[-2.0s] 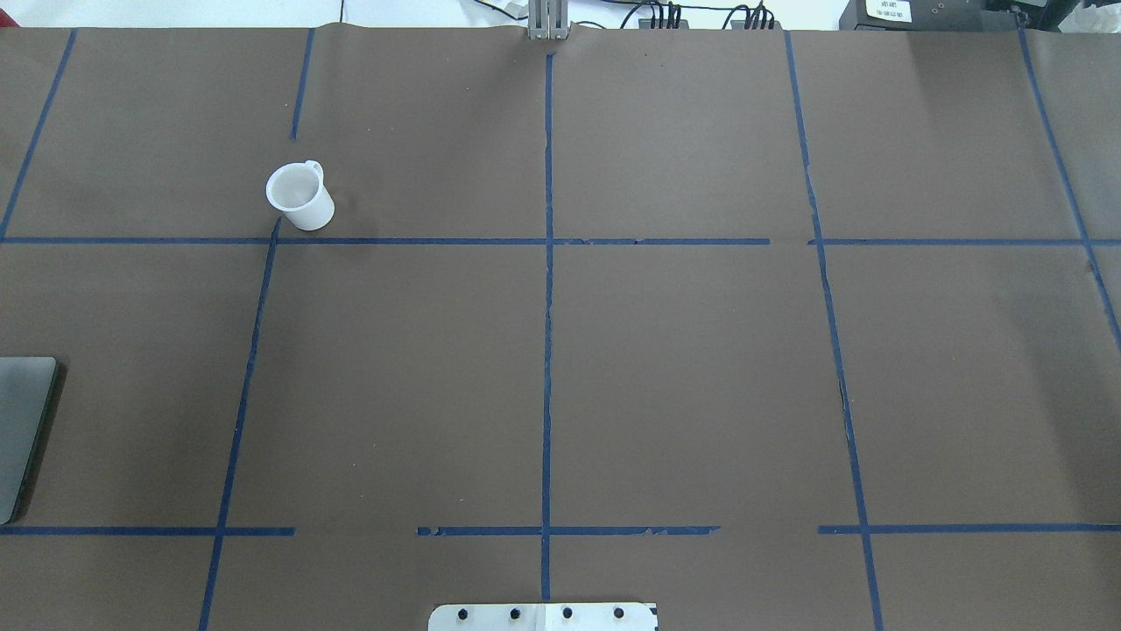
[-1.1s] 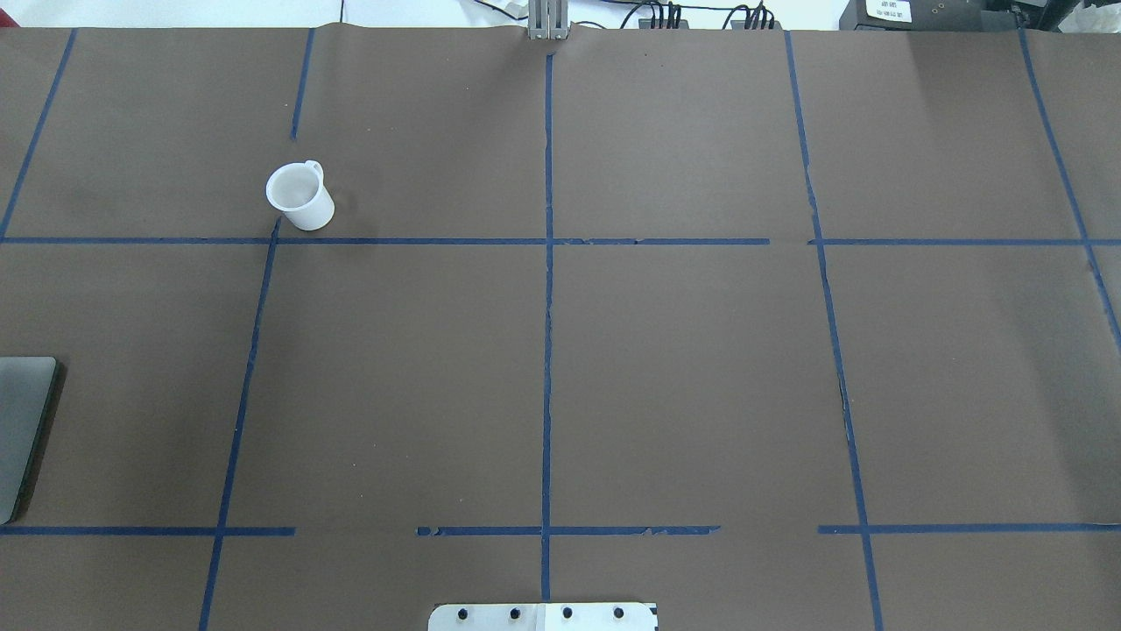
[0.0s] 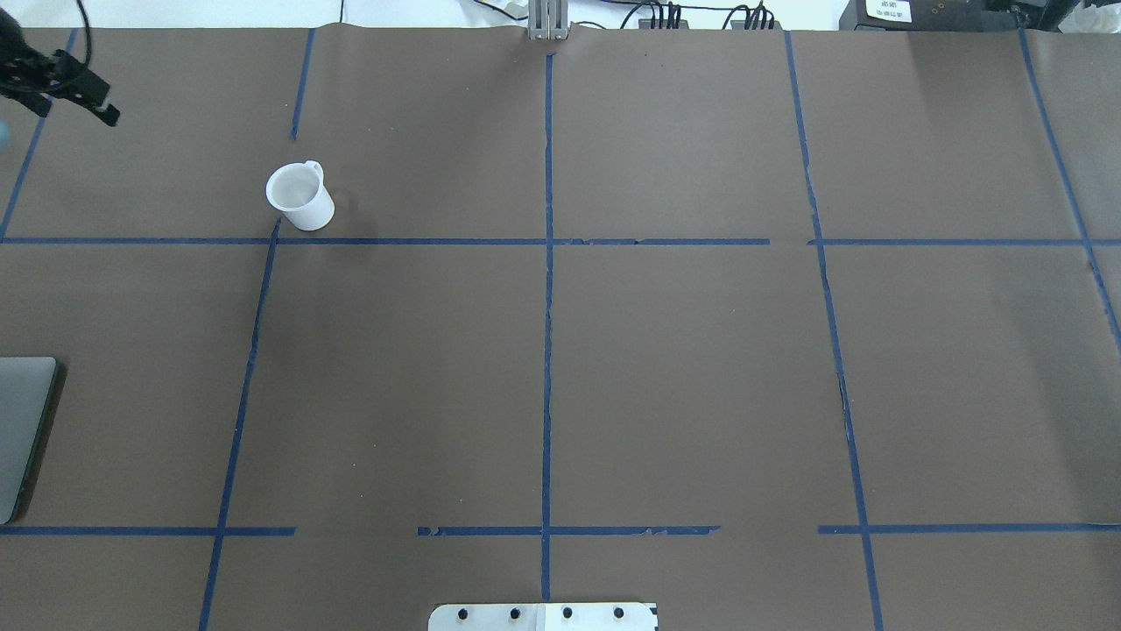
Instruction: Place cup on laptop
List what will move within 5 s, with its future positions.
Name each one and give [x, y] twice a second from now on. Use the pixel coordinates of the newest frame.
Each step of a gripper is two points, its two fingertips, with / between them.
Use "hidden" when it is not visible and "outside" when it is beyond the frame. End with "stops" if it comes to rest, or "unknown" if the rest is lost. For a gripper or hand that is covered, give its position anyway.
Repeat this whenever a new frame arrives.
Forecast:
white cup: [300, 195] [300, 195] [300, 195] [300, 195] [297, 194] [270, 192] [166, 189] hidden hidden hidden hidden
black robot gripper: [46, 114]/[114, 123] [139, 131]/[204, 137] [216, 139]/[280, 142] [263, 149]/[323, 151] [291, 175]/[328, 180] [283, 175]/[294, 176] [184, 172]/[194, 174] outside outside outside outside

